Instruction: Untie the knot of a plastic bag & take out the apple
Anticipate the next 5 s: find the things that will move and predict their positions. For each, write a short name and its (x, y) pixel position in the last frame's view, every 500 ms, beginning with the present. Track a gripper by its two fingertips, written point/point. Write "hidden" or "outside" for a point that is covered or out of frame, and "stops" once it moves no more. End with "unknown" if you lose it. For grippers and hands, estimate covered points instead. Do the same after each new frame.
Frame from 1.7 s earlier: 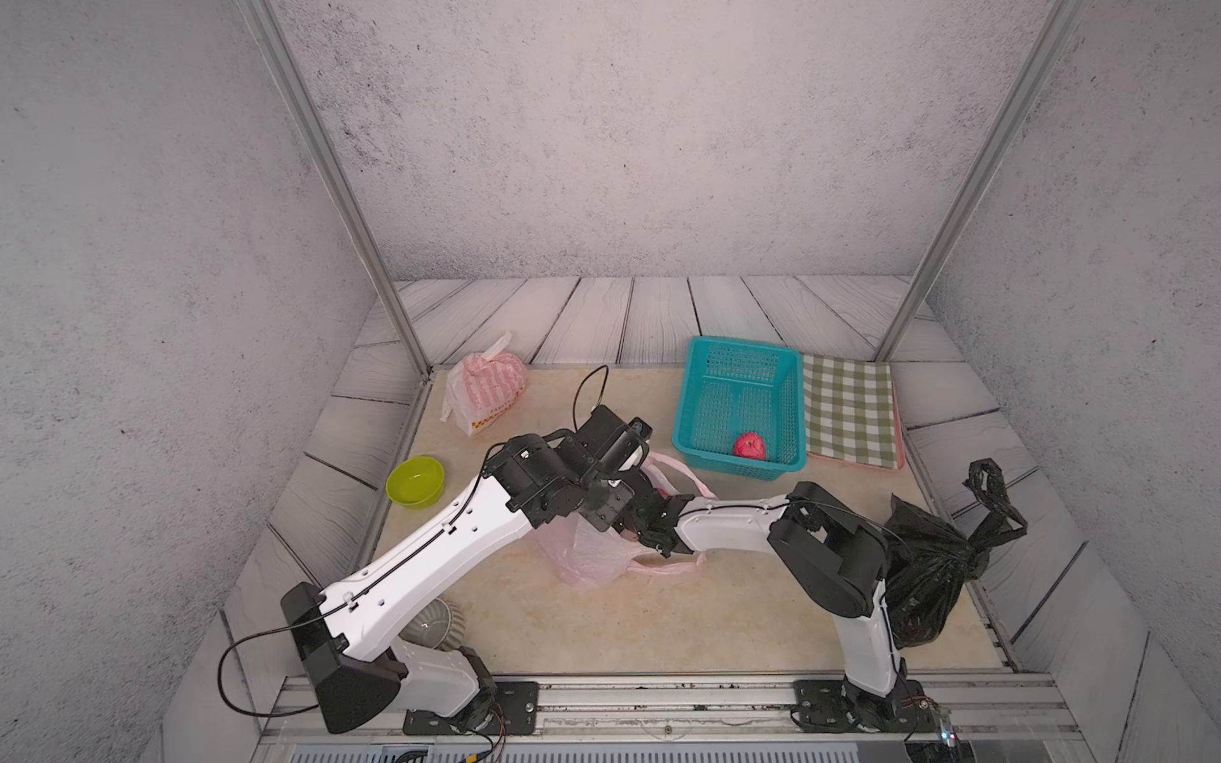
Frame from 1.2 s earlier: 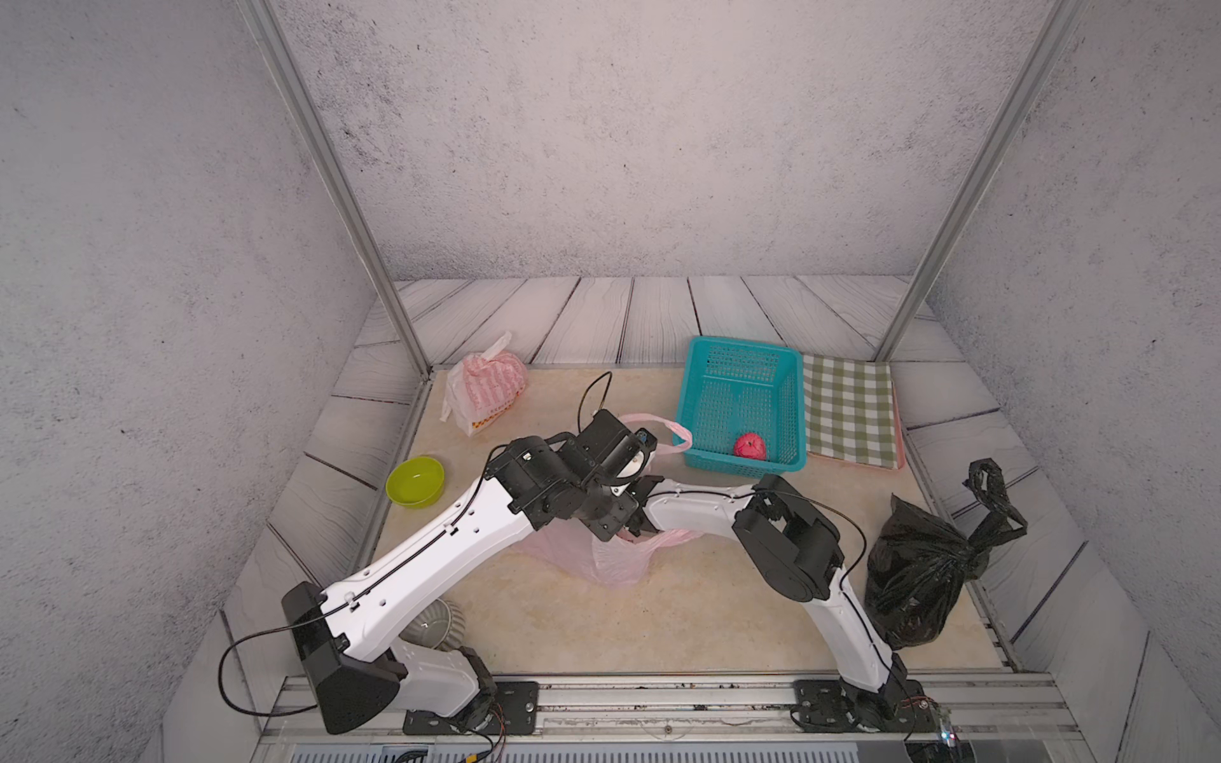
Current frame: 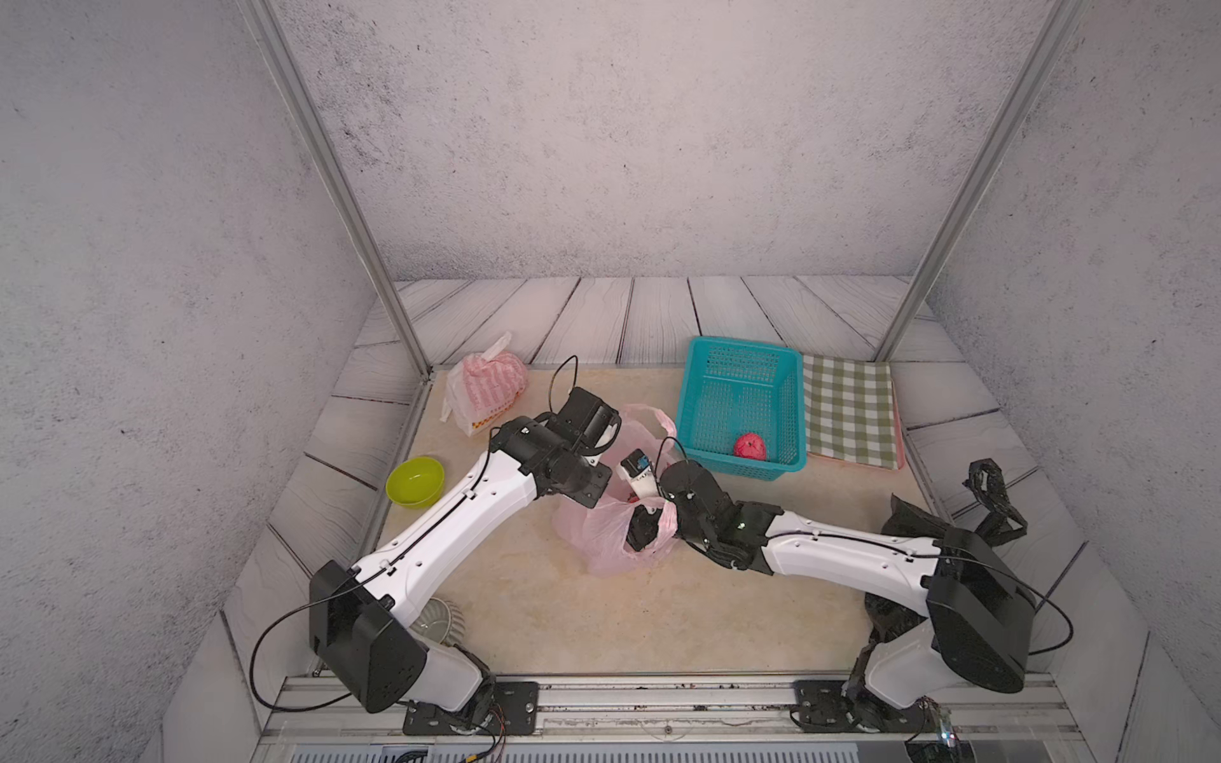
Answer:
pink plastic bag: (614, 504) (617, 495) (619, 486) (605, 480) (580, 474) (592, 493) (601, 486) (602, 486) (615, 508) (618, 523) (616, 525)
red apple: hidden hidden (687, 443) (762, 391) hidden (772, 412) (761, 425) (761, 425) (761, 425) hidden (761, 425)
robot's left gripper: (586, 482)/(587, 482) (586, 483)/(588, 484) (586, 481)/(588, 481) (565, 443)/(566, 444) (569, 461)/(571, 462) (577, 460)/(579, 461) (578, 461)/(579, 462) (578, 462)/(579, 463) (605, 482)/(606, 483) (620, 511)/(643, 524) (618, 462)/(629, 459)
robot's right gripper: (608, 520)/(631, 498) (609, 498)/(632, 475) (641, 455)/(668, 426) (725, 392)/(765, 371) (761, 370)/(795, 371) (752, 391)/(781, 394) (742, 409)/(778, 411) (746, 406)/(787, 408) (718, 422)/(763, 415) (715, 453)/(755, 441) (659, 442)/(674, 439)

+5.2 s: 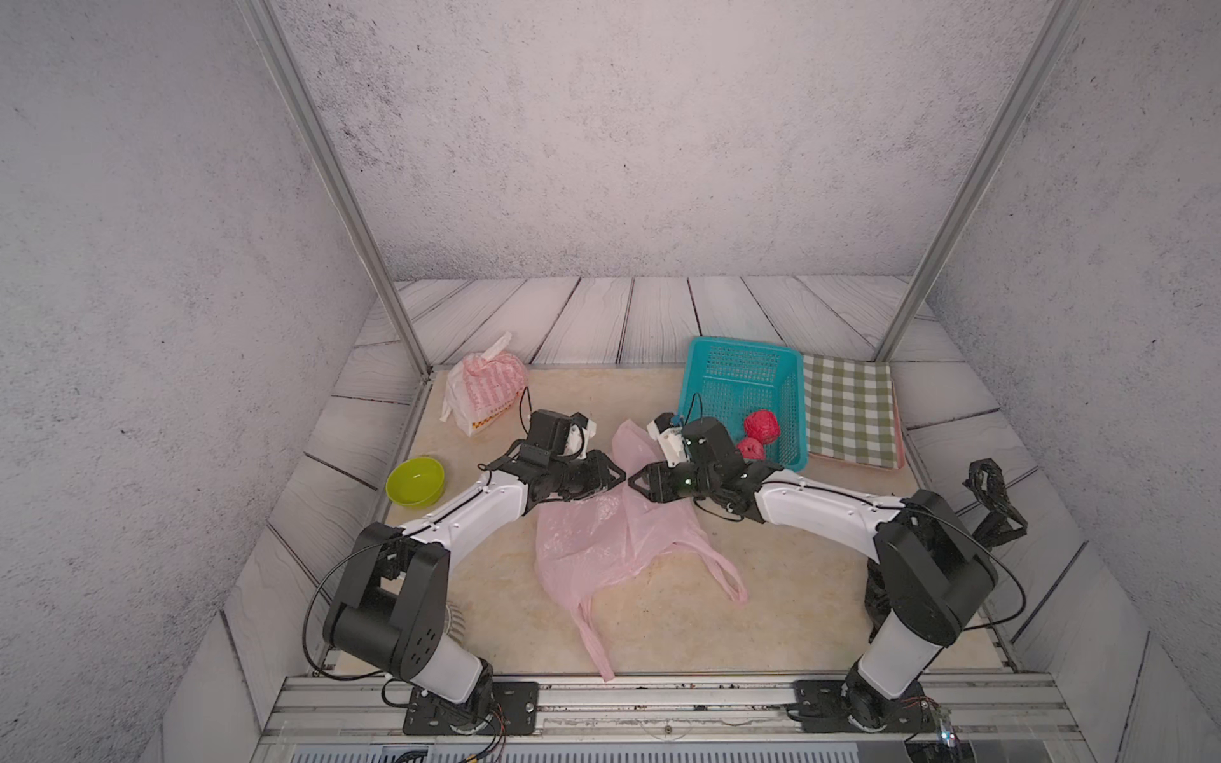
pink plastic bag: (618, 526) (614, 532) (618, 532) (618, 531) (615, 517) (605, 466) (599, 438) stops
robot's left gripper: (615, 480)/(625, 475) (580, 519)/(590, 513) (565, 514)/(575, 508) (607, 513)/(623, 513) (602, 550)/(622, 551) (596, 490)/(609, 490) (588, 447)/(606, 447) (478, 377)/(498, 361) (459, 398)/(488, 371) (464, 392)/(493, 378) (476, 389)/(477, 388)
robot's right gripper: (629, 482)/(643, 479) (650, 529)/(665, 526) (662, 530)/(679, 526) (682, 471)/(704, 463) (747, 533)/(772, 523) (764, 550)/(789, 540) stops

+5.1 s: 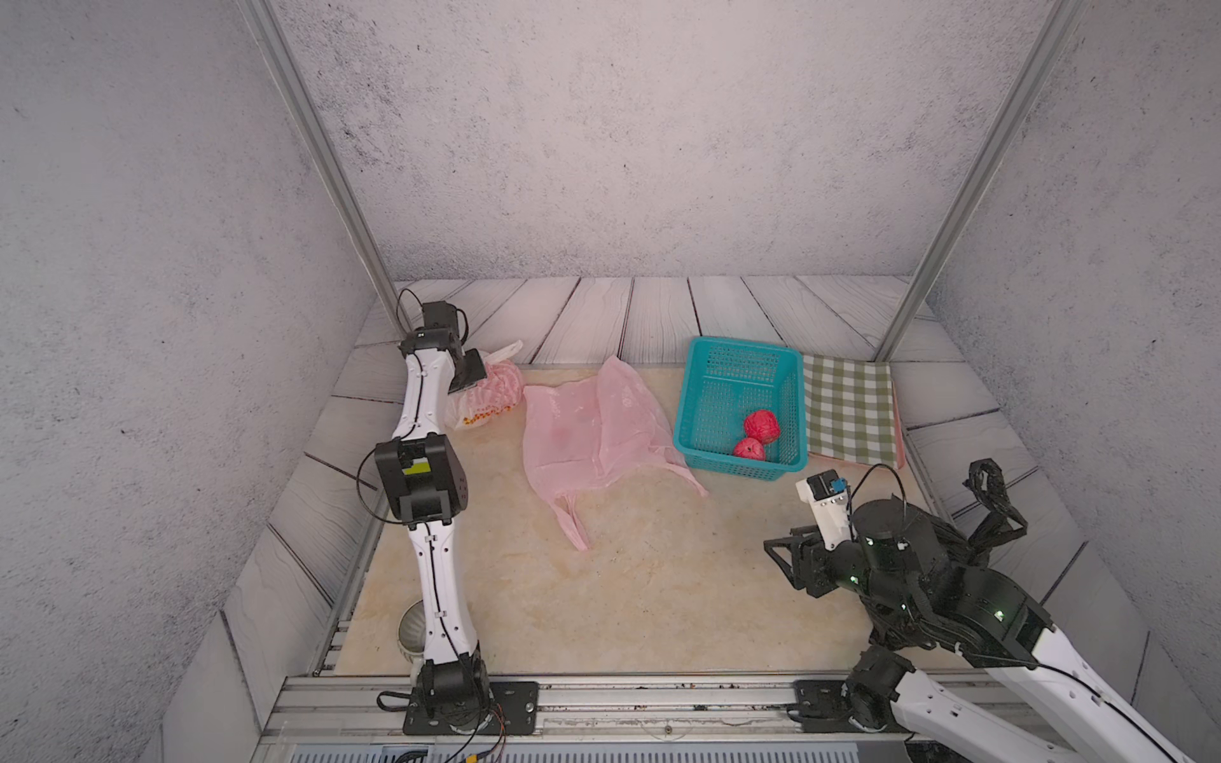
white plastic bag with red print: (486, 389) (567, 389) (616, 451) (645, 555) (659, 561) (669, 543) (670, 531) (664, 526) (663, 523) stops
robot's left gripper: (470, 381)/(472, 381) (522, 310)/(524, 310) (627, 432)/(628, 433) (656, 526)/(655, 527) (656, 545)/(655, 546) (703, 447)/(696, 502) (630, 457)/(660, 493) (623, 537)/(652, 556) (626, 494)/(656, 507) (615, 471)/(646, 486) (633, 544)/(663, 563)
robot's right gripper: (764, 544)/(790, 534) (767, 536)/(795, 525) (799, 518)/(829, 508) (790, 532)/(820, 522) (781, 536)/(812, 526) (775, 541)/(811, 529) (708, 533)/(752, 517) (678, 529)/(715, 517) (668, 557)/(697, 554) (686, 505)/(723, 495) (677, 523)/(711, 520)

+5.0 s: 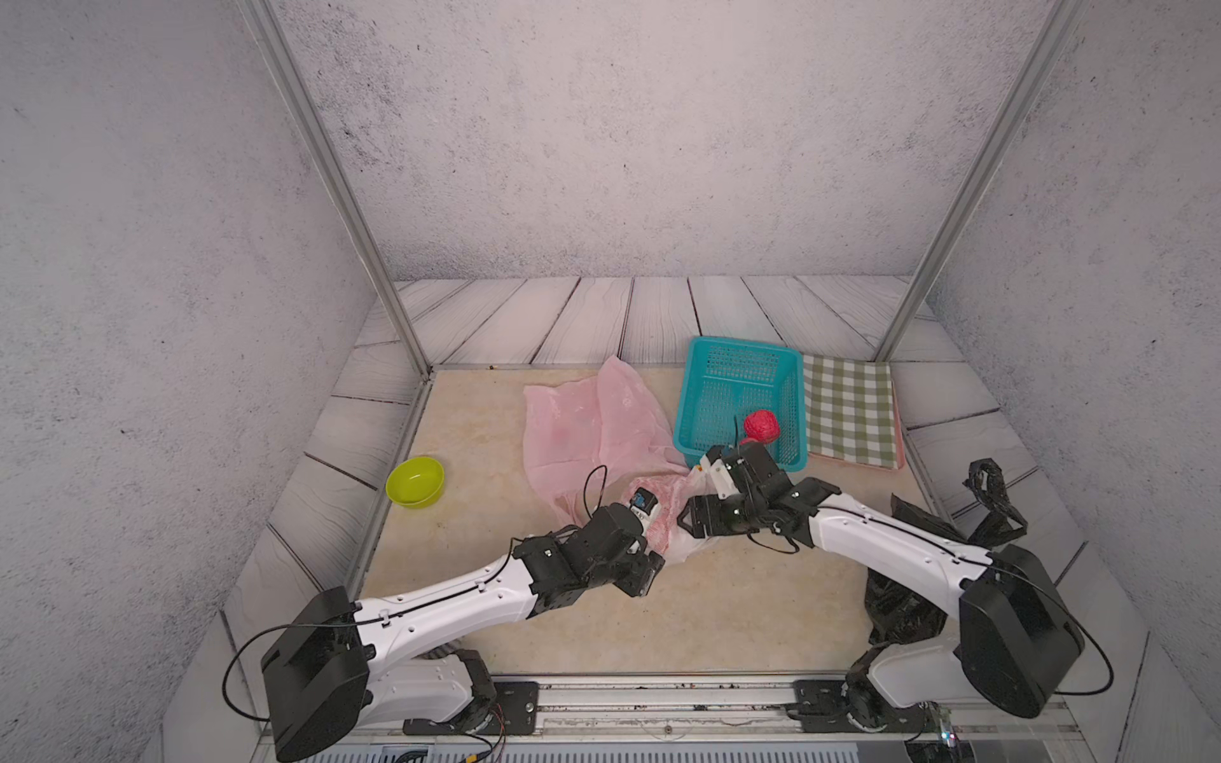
white plastic bag with red print: (666, 515) (653, 523) (641, 530) stops
robot's left gripper: (633, 544)/(663, 563) (601, 540)/(635, 557) (572, 528)/(605, 534) (557, 528)/(604, 532) (534, 532)/(583, 528) (524, 533)/(572, 527) (517, 538)/(567, 532) (509, 538)/(560, 529) (513, 533)/(564, 525) (505, 546)/(555, 538) (524, 551)/(570, 546)
robot's right gripper: (677, 523)/(711, 520) (684, 525)/(717, 515) (650, 553)/(681, 544) (632, 559)/(677, 549) (638, 560)/(684, 549) (643, 556)/(690, 546) (647, 555)/(695, 544) (643, 554)/(690, 540) (639, 557)/(684, 542) (630, 548)/(675, 534) (618, 548)/(654, 545)

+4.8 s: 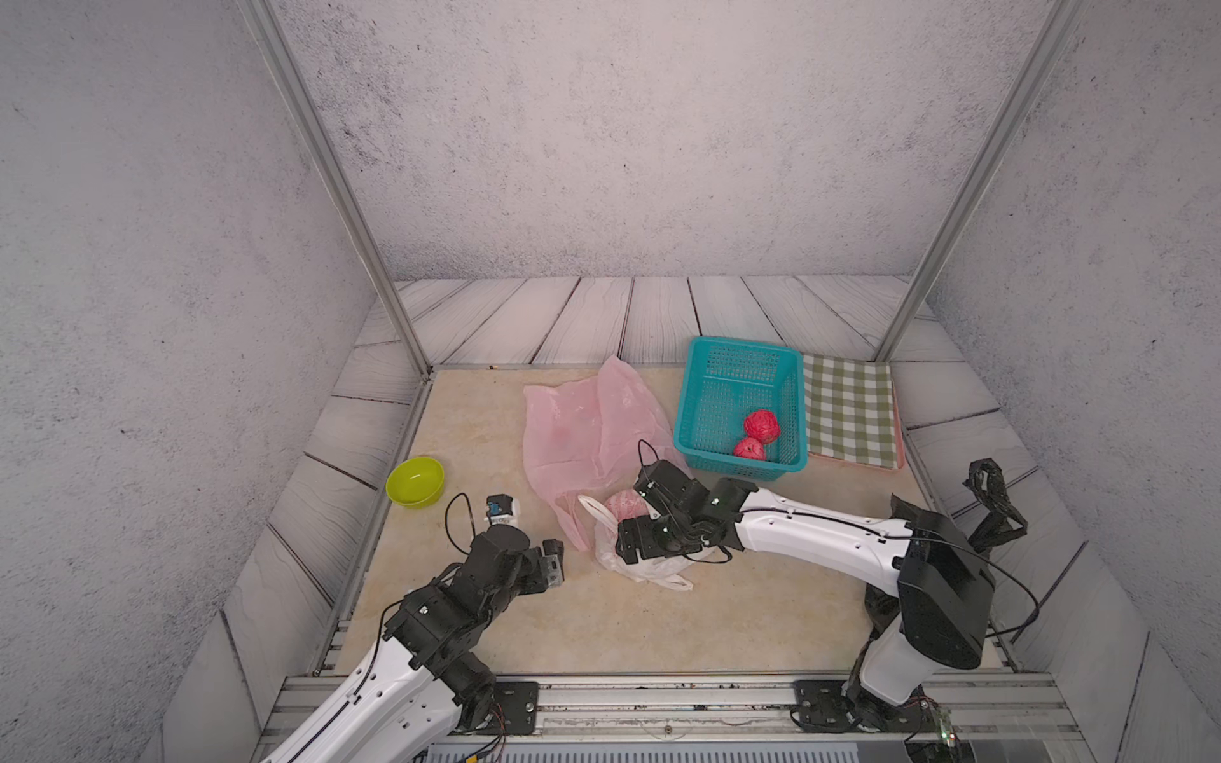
white plastic bag with red print: (643, 536) (639, 532) (647, 534) (644, 528) (643, 529) (653, 534) (668, 538) (676, 541) stops
robot's left gripper: (513, 553)/(561, 546) (553, 549)/(592, 549) (570, 528)/(609, 531) (567, 530)/(607, 533) (566, 532)/(605, 537) (578, 527)/(619, 539) (608, 525)/(647, 548) (617, 530)/(646, 558) (632, 538)/(656, 565) (631, 560)/(651, 585) (652, 563)/(653, 564)
robot's right gripper: (617, 550)/(661, 544) (639, 525)/(647, 524) (634, 534)/(659, 534) (637, 541)/(652, 542) (643, 529)/(644, 529) (647, 526)/(648, 526) (685, 539)/(686, 539) (685, 548)/(687, 549) stops

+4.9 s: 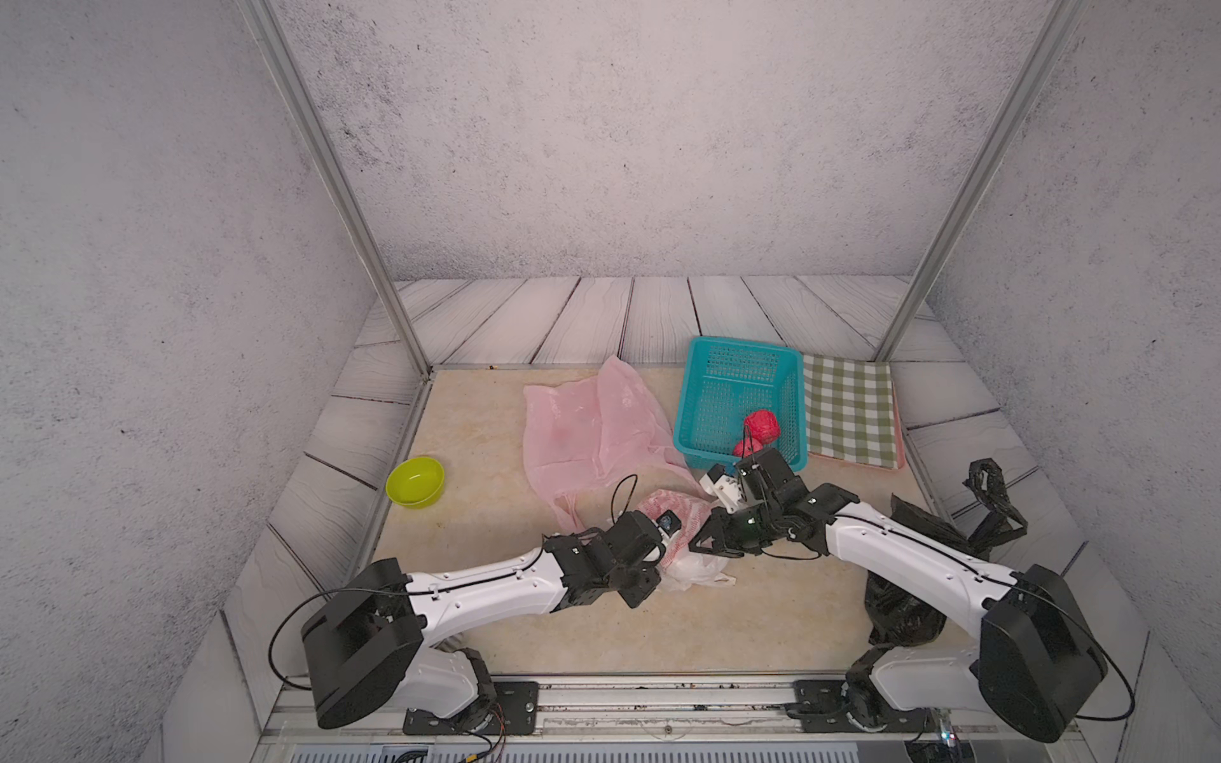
white plastic bag with red print: (681, 540) (676, 535) (670, 530) (667, 527) (672, 529) (677, 531) (678, 533) (663, 535) (661, 542) (665, 555) (677, 589)
robot's left gripper: (648, 564)/(653, 570) (616, 554)/(617, 555) (619, 557)/(620, 558) (637, 555)/(638, 556) (641, 555)/(642, 556) (603, 558)/(604, 559) (580, 542)/(594, 547) (590, 468)/(635, 490) (583, 422)/(623, 434) (648, 526)/(679, 548) (649, 601)/(677, 623)
robot's right gripper: (690, 548)/(692, 548) (735, 502)/(737, 503) (702, 516)/(722, 524) (675, 526)/(693, 532) (675, 524)/(676, 524) (745, 483)/(746, 484) (761, 487)/(776, 494) (762, 475)/(783, 483) (770, 491)/(791, 498) (770, 506)/(790, 513) (775, 539)/(795, 545)

